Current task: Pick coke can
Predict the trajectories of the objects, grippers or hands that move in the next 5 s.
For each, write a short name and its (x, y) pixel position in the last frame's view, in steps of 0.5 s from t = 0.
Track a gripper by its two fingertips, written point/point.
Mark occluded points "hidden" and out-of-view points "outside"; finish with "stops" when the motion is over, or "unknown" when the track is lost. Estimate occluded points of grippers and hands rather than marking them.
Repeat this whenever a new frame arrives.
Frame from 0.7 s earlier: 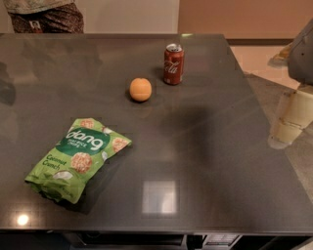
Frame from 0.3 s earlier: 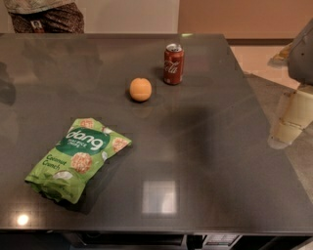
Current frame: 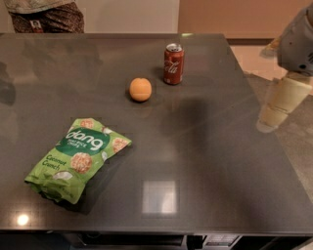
red coke can: (174, 64) (174, 64) (174, 64) (174, 64) (174, 64) (174, 64) (174, 64) (174, 64) (174, 64) (175, 61) (177, 56)
robot gripper: (264, 129)/(262, 54) (241, 105)/(244, 41) (221, 90)/(228, 33) (202, 83)/(212, 33) (188, 77)/(198, 35) (178, 72)/(186, 38) (169, 70)/(178, 40) (169, 67)/(175, 46) (168, 64)/(173, 51) (169, 61)/(174, 48) (172, 56)/(176, 43)

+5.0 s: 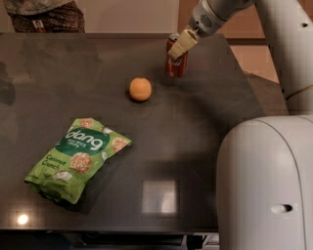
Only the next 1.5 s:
red coke can: (177, 56) (180, 49) (184, 42) (186, 38)
robot gripper: (172, 56)/(176, 43) (177, 50)/(181, 36) (182, 45)/(185, 30) (185, 41)/(188, 25)

